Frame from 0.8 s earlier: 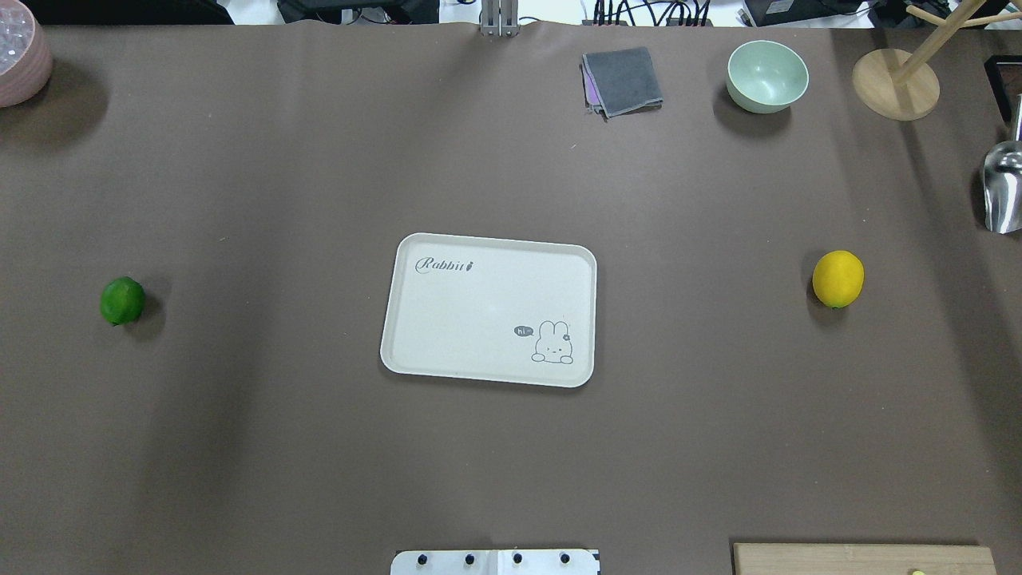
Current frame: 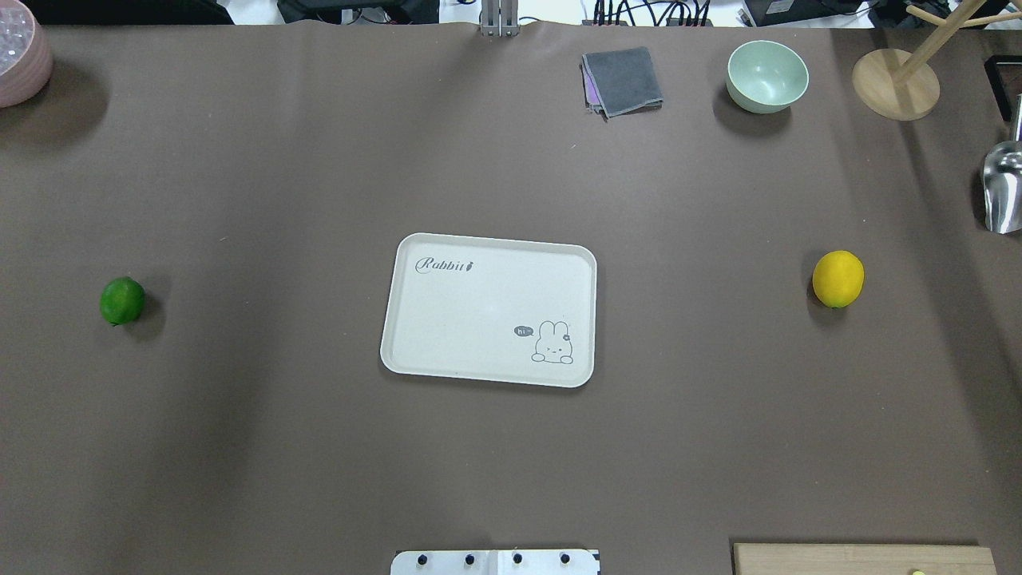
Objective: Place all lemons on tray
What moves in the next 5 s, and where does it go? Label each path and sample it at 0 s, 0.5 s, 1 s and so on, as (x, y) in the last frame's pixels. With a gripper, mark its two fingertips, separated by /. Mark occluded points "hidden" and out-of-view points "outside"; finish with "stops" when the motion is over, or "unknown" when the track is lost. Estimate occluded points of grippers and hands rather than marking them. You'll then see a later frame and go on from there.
yellow lemon: (837, 280) (837, 280) (837, 280) (837, 280) (838, 280) (839, 281) (848, 264) (772, 232) (642, 242) (565, 272) (546, 288)
green lemon: (123, 300) (123, 300) (123, 300) (123, 300) (122, 303) (122, 305) (118, 307) (117, 306) (122, 304) (130, 250) (146, 192)
robot's left gripper: outside outside outside (61, 284)/(122, 273) (108, 277)/(167, 267) (96, 296)/(155, 294) (75, 309)/(133, 313) (78, 315)/(130, 318) (101, 317)/(131, 319) (107, 280)/(140, 282) (119, 183)/(157, 185)
robot's right gripper: outside (985, 186)/outside (872, 218)/(929, 237) (823, 251)/(880, 265) (818, 272)/(875, 281) (811, 281)/(866, 288) (820, 266)/(860, 271) (769, 220)/(808, 224) (615, 237)/(654, 239) (529, 274)/(569, 277) (525, 288)/(566, 290)

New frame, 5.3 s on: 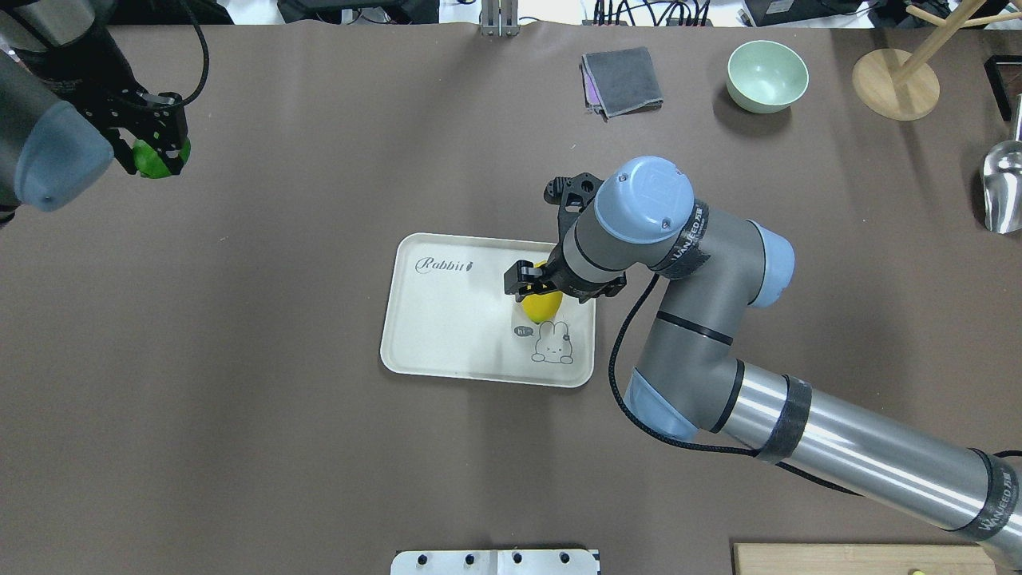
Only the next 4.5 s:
green lemon: (160, 155) (263, 168) (370, 196) (423, 223) (433, 267) (434, 285) stops
robot's left gripper: (141, 169)/(180, 170) (242, 182)/(279, 180) (361, 214)/(396, 208) (411, 240)/(443, 235) (419, 283)/(450, 279) (411, 293)/(451, 287) (356, 261)/(418, 251) (172, 248)/(238, 254) outside/(35, 246) outside
robot's right gripper: (521, 297)/(577, 298) (560, 252)/(618, 257) (753, 166)/(815, 178) (921, 182)/(986, 182) outside outside outside stops

